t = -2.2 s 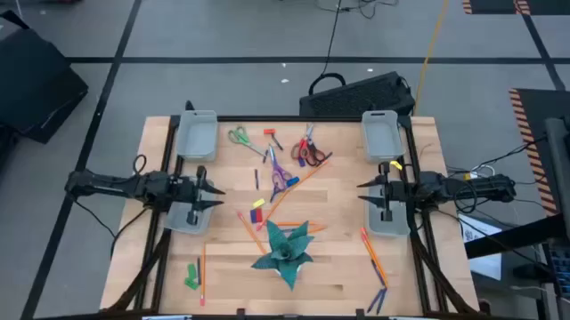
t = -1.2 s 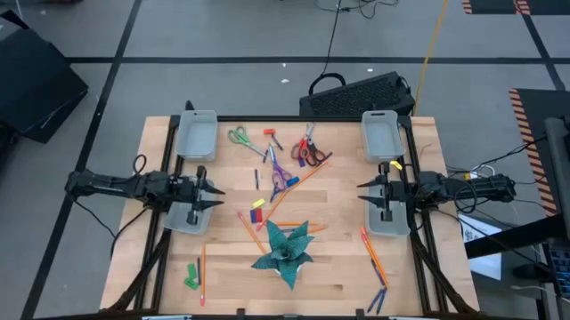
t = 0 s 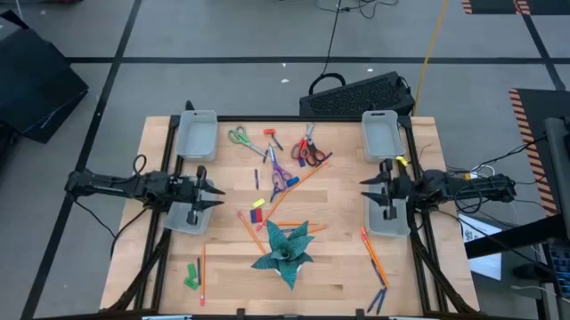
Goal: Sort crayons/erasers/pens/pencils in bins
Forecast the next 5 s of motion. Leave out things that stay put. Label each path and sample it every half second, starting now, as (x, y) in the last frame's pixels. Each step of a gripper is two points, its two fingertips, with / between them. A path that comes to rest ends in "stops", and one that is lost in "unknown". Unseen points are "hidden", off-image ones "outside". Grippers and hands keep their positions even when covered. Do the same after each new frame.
robot's right gripper: (359, 194)/(358, 186) (362, 197)/(359, 189) (335, 253)/(334, 244) (364, 285)/(369, 279) (368, 316)/(374, 313) (374, 313)/(382, 311) (364, 309)/(375, 308) (361, 294)/(369, 294) (359, 285)/(363, 284) (359, 278)/(360, 278) (360, 262)/(361, 261)

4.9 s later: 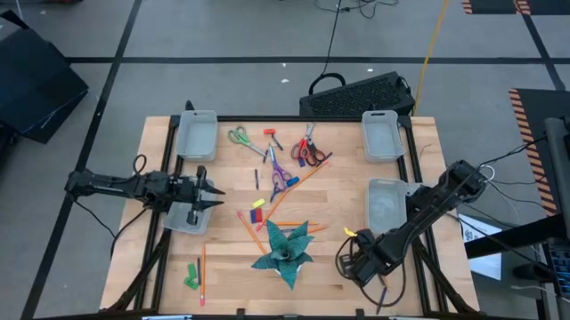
robot's right gripper: (362, 263)/(363, 263) (358, 260)/(362, 259) (358, 258)/(359, 258) (351, 253)/(353, 252) (384, 206)/(385, 206) (388, 208)/(390, 208) (370, 204)/(376, 201) (371, 271)/(377, 267) (373, 273)/(380, 269) (374, 276)/(380, 272) (369, 276)/(375, 272)

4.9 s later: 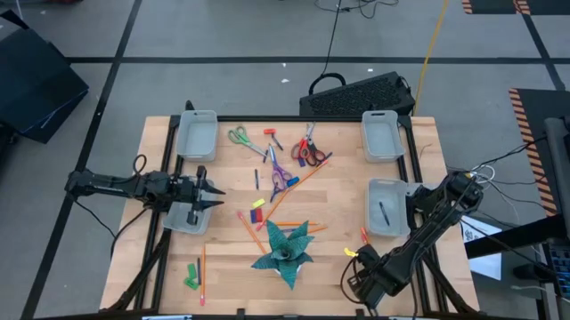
blue crayon: (374, 305) (377, 304) (380, 303) (383, 301) (386, 300) (388, 300) (390, 300) hidden hidden hidden hidden
robot's right gripper: (368, 277)/(375, 273) (370, 275)/(376, 272) (375, 268)/(376, 267) (359, 255)/(360, 254) (379, 200)/(381, 200) (382, 211)/(386, 209) (372, 208)/(377, 205) (358, 252)/(363, 248) (381, 304)/(387, 301) (388, 303)/(394, 301) (386, 303)/(391, 301)

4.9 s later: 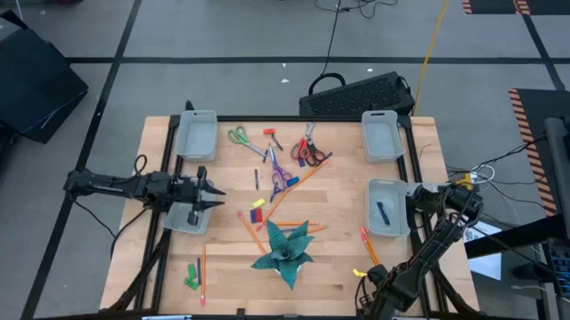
robot's right gripper: (386, 304)/(392, 302) (388, 302)/(389, 301) (365, 287)/(366, 287) (366, 214)/(367, 213) (385, 207)/(387, 206) (381, 209)/(388, 206) (332, 202)/(337, 197) (297, 202)/(298, 195) (280, 194)/(280, 187) (273, 198)/(269, 187) (270, 198)/(267, 191)

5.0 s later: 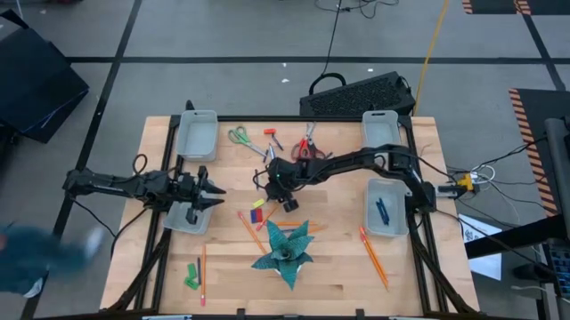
blue crayon: (272, 193) hidden hidden hidden hidden hidden (381, 206) stops
robot's left gripper: (226, 194)/(225, 202) (226, 193)/(225, 201) (226, 193)/(225, 200) (225, 189)/(224, 197) (221, 181)/(220, 188) stops
robot's right gripper: (270, 198)/(267, 191) (267, 196)/(267, 195) (266, 197)/(266, 196) (294, 202)/(294, 200) (365, 203)/(367, 202) (380, 205)/(383, 203) (365, 193)/(370, 189) (297, 195)/(299, 189) (275, 189)/(275, 182) (275, 197)/(273, 191) (278, 196)/(277, 192)

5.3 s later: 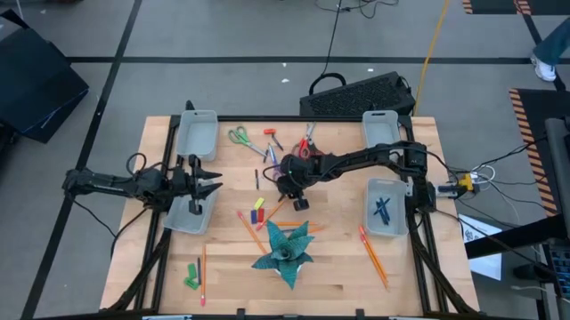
blue crayon: (284, 194) hidden hidden hidden hidden hidden hidden (381, 211) stops
robot's left gripper: (223, 176)/(223, 184) (223, 177)/(223, 185) (223, 177)/(224, 185) (223, 176)/(224, 184) (223, 174)/(224, 182) (223, 174)/(224, 182) (221, 171)/(222, 179) (221, 167)/(222, 175) (221, 161)/(223, 168) (221, 159)/(224, 165) (223, 163)/(226, 170)
robot's right gripper: (281, 196)/(280, 192) (282, 198)/(281, 194) (293, 198)/(292, 196) (291, 199)/(291, 197) (303, 196)/(303, 195) (373, 199)/(374, 198) (382, 210)/(386, 208) (355, 178)/(362, 174) (293, 152)/(299, 146) (280, 144)/(288, 138) (285, 142)/(290, 135)

